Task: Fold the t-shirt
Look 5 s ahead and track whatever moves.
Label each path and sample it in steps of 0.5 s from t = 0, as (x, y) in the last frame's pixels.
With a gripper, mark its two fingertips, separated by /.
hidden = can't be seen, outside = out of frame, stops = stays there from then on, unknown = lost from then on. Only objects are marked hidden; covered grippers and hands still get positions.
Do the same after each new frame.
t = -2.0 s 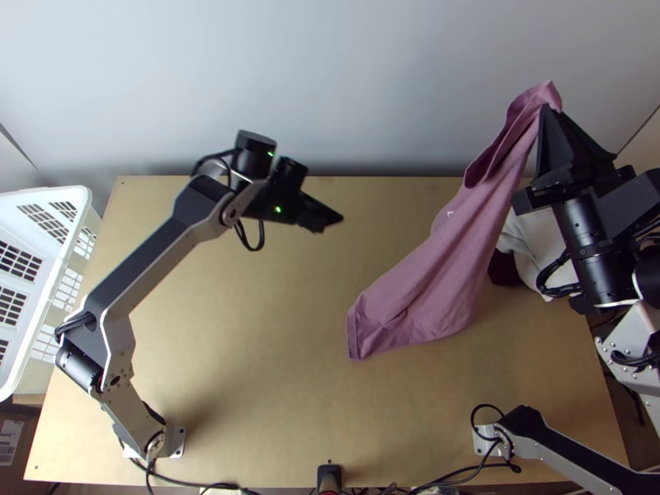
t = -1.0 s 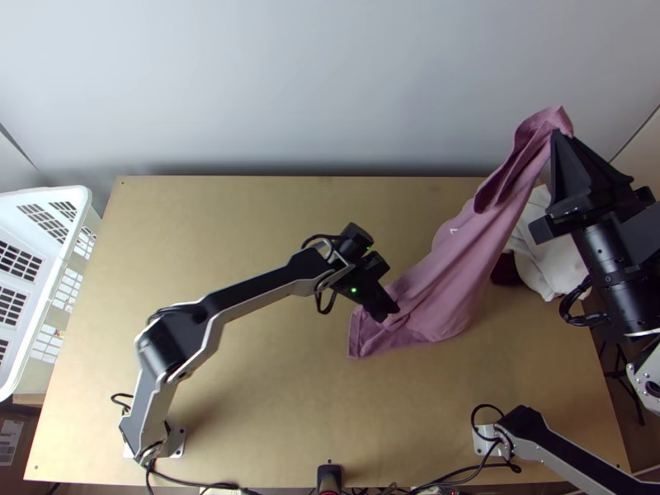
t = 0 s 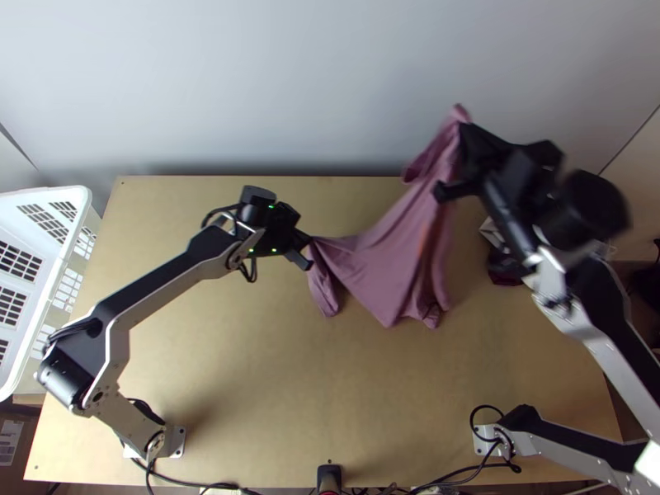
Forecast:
pink t-shirt: (400, 247) (357, 237) (344, 254) (331, 270) (327, 280) stops
robot's left gripper: (311, 240)/(313, 241) (268, 257)/(270, 259) (314, 351)/(315, 353) (305, 360)/(306, 363) (280, 357)/(281, 359) (292, 345)/(293, 347) (305, 346)/(306, 348) (302, 335)/(308, 343) (294, 317)/(316, 340) (292, 306)/(315, 330) (312, 349)/(329, 380)
robot's right gripper: (457, 118)/(457, 118) (397, 99)/(397, 99) (339, 80)/(340, 80) (263, 113)/(263, 113) (234, 163)/(265, 149) (304, 176)/(345, 158) (393, 256)/(428, 241) (402, 292)/(430, 279) (397, 300)/(423, 290) (391, 295)/(412, 288) (394, 275)/(395, 275)

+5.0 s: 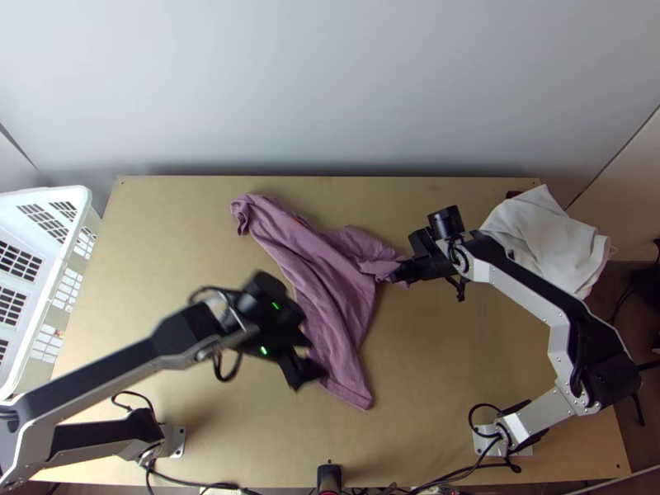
pink t-shirt: (327, 284) (327, 283) (327, 283) (327, 281) (330, 274) (343, 246) (369, 210) (364, 216) (356, 278) (352, 319) (343, 298)
robot's left gripper: (312, 349)/(329, 380) (345, 406)/(351, 448) (361, 392)/(366, 434) (357, 381)/(363, 420) (362, 395)/(362, 399) (308, 262)/(309, 263) (184, 184)/(186, 184) (94, 201)/(95, 201) (15, 244)/(16, 244) (51, 261)/(52, 261) (174, 249)/(175, 249)
robot's right gripper: (394, 275)/(395, 275) (392, 270)/(392, 270) (394, 261)/(395, 260) (397, 252)/(398, 252) (403, 245)/(403, 245) (442, 202)/(443, 202) (518, 108)/(519, 108) (599, 83)/(600, 83) outside (595, 230)/(596, 230) (453, 224)/(454, 224)

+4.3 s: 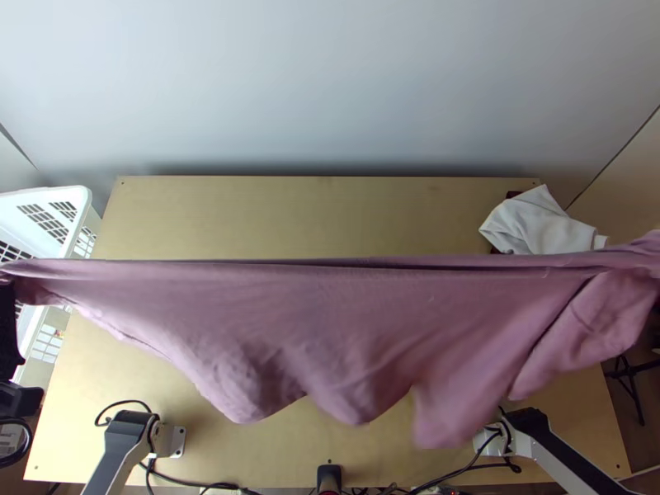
pink t-shirt: (356, 328) (347, 307) (337, 285) (328, 264) (329, 275) (329, 285) stops
robot's left gripper: (12, 262)/(12, 262) (138, 259)/(138, 259) (199, 219)/(199, 219) (214, 176)/(214, 176) (219, 193)/(219, 193) (213, 227)/(213, 228) (210, 244)/(211, 244) (187, 253)/(218, 262) (187, 310)/(214, 328) (189, 331)/(214, 349) (203, 329)/(215, 336)
robot's right gripper: outside (488, 232)/(488, 232) (427, 198)/(428, 198) (414, 157)/(415, 157) (406, 184)/(407, 184) (415, 238)/(415, 238) (411, 270)/(412, 270) (414, 268)/(446, 262) (417, 327)/(447, 310) (414, 350)/(441, 327) (416, 355)/(443, 332)

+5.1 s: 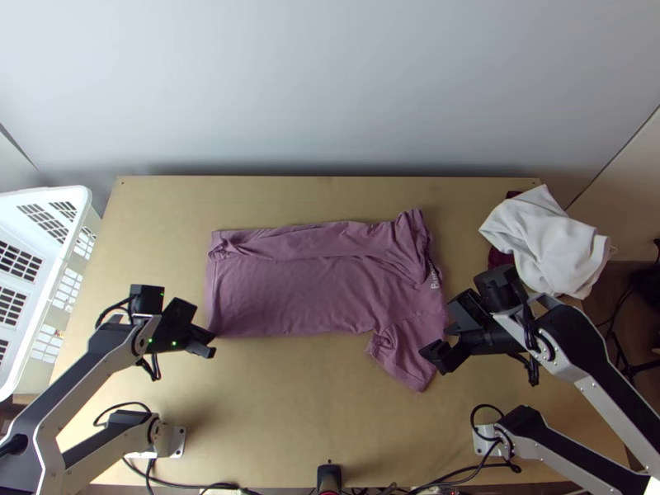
pink t-shirt: (330, 287) (331, 287) (332, 287) (332, 285) (331, 274) (330, 264) (329, 254) (326, 245) stops
robot's left gripper: (210, 337)/(215, 340) (214, 340)/(215, 341) (213, 332)/(215, 333) (213, 326)/(214, 327) (213, 325)/(214, 326) (202, 293)/(204, 293) (190, 236)/(192, 236) (196, 231)/(217, 229) (189, 252)/(214, 250) (207, 252)/(229, 248) (217, 247)/(238, 242)
robot's right gripper: (416, 356)/(444, 333) (414, 376)/(440, 353) (415, 379)/(437, 357) (423, 375)/(432, 365) (421, 352)/(421, 351) (428, 283)/(428, 283) (430, 217)/(430, 217) (416, 203)/(424, 201) (434, 183)/(468, 176) (445, 201)/(486, 190) (451, 216)/(494, 206)

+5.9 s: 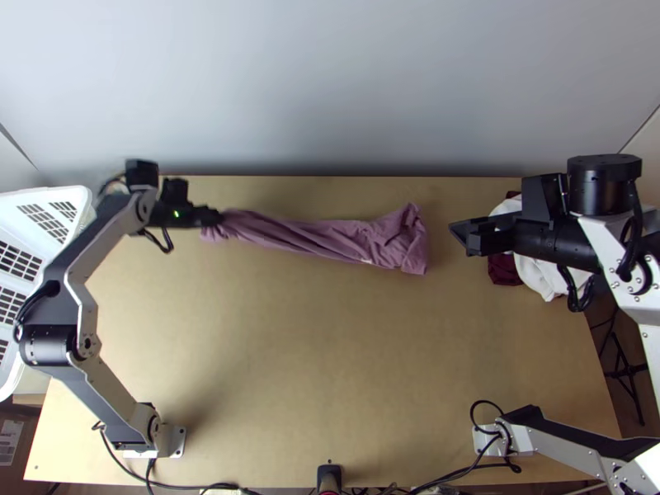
pink t-shirt: (324, 238) (336, 234) (363, 241) (371, 246) (374, 248) (374, 249) (374, 248) (373, 246) (395, 216) (499, 167) (541, 212)
robot's left gripper: (222, 221)/(223, 221) (261, 201)/(262, 202) (345, 227)/(346, 227) (404, 240)/(410, 246) (377, 184)/(407, 200) (301, 186)/(333, 198) (248, 191)/(282, 200) (214, 199)/(250, 205) (202, 212)/(238, 217) (197, 221)/(232, 226) (199, 225)/(235, 229)
robot's right gripper: (444, 227)/(486, 220) (446, 251)/(487, 244) (450, 276)/(490, 270) (454, 293)/(492, 289) (445, 301)/(480, 300) (427, 288)/(455, 294) (401, 259)/(427, 268) (376, 247)/(395, 251) (403, 206)/(407, 207) (502, 155)/(505, 157) (547, 204)/(550, 206)

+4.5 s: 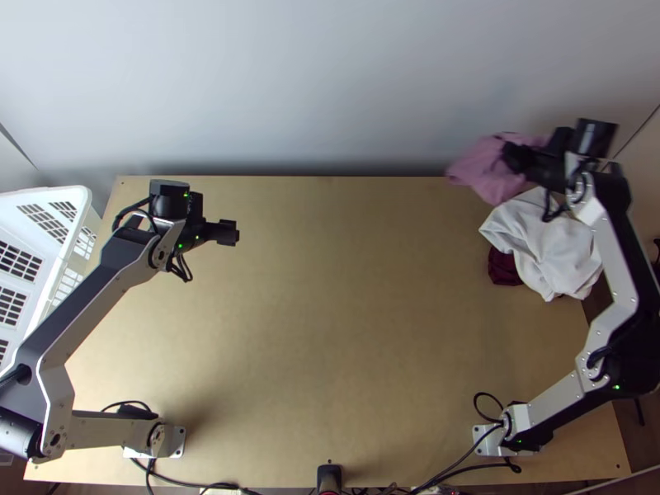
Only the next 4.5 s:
pink t-shirt: (499, 167) (541, 212) (546, 220) (550, 228) stops
robot's left gripper: (197, 221)/(232, 226) (199, 225)/(235, 229) (193, 231)/(228, 236) (187, 231)/(222, 235) (175, 228)/(212, 232) (170, 244)/(206, 248) (163, 268)/(198, 272) (157, 290)/(193, 296) (160, 304)/(196, 312) (152, 305)/(189, 311)
robot's right gripper: (502, 155)/(505, 157) (547, 204)/(550, 206) (555, 239)/(558, 241) (543, 230)/(575, 244) (556, 238)/(594, 251) (525, 247)/(568, 252) (489, 257)/(531, 254) (477, 291)/(520, 281) (454, 313)/(492, 300) (451, 315)/(489, 303)

